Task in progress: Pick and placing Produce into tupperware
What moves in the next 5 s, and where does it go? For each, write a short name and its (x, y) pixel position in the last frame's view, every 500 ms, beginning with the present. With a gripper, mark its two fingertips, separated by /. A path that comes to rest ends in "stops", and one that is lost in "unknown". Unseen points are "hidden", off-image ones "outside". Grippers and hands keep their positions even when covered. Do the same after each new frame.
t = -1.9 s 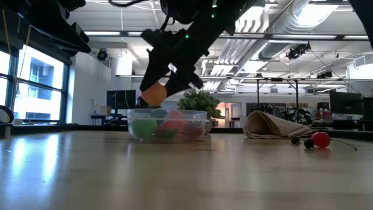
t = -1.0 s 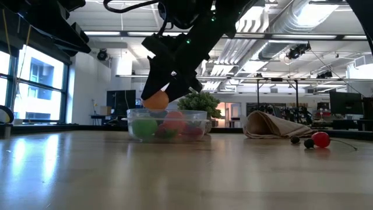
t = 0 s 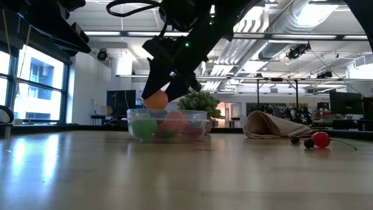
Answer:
orange fruit: (156, 100) (149, 110) (144, 119) stops
robot's right gripper: (145, 95)/(159, 103) (141, 112)/(156, 119) (140, 108)/(154, 115) (166, 68)/(177, 79) (254, 14)/(264, 25) outside outside outside outside/(364, 9) outside outside

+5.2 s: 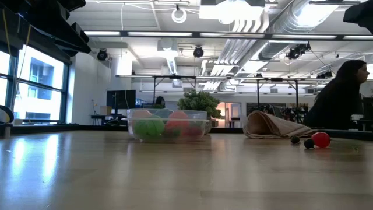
robot's right gripper: outside outside outside outside outside (372, 61)/outside outside outside outside outside outside

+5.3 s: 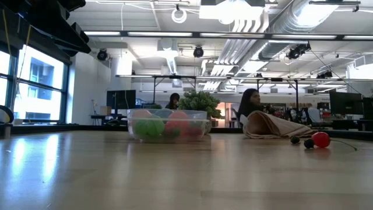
red apple: hidden hidden hidden hidden hidden hidden (298, 49) (194, 49) (156, 75) (157, 105) (165, 111)
robot's right gripper: outside outside outside outside outside outside (310, 58)/(320, 72) (183, 51)/(198, 59) (146, 72)/(160, 83) (147, 102)/(161, 107) (151, 105)/(167, 109)

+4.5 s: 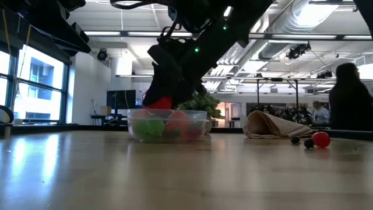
red apple: (157, 105) (165, 111) stops
robot's right gripper: (147, 102)/(161, 107) (151, 105)/(167, 109) (147, 99)/(165, 103) (187, 48)/(205, 56) (257, 72)/(274, 83) (292, 110)/(309, 119) (316, 129)/(331, 134) (308, 135)/(325, 138) (308, 141)/(324, 142) (313, 145)/(326, 145) (313, 144)/(321, 144)

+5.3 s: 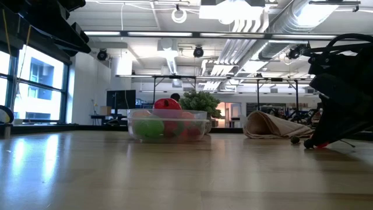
red cherry with stem: (321, 139) (319, 139) (276, 123) (232, 108) (188, 92) (189, 102) (190, 113) (190, 115) stops
robot's right gripper: (313, 143)/(319, 144) (312, 142)/(317, 143) (283, 101)/(288, 103) (208, 51)/(213, 54) (184, 91)/(189, 93) (184, 108)/(189, 110) (185, 110)/(193, 112) (183, 103)/(191, 105) (219, 59)/(228, 62) (325, 68)/(324, 77) (342, 96)/(329, 98)

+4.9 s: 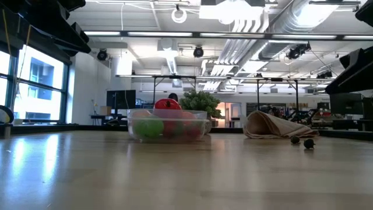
robot's right gripper: (340, 90)/(328, 93) (329, 127)/(322, 126) (311, 143)/(308, 141) (303, 148)/(301, 147) (307, 150)/(305, 150) (310, 152)/(308, 151) (311, 153)/(309, 152) (311, 153)/(310, 153) (310, 152)/(309, 152) (309, 151)/(308, 151) (300, 124)/(299, 125)

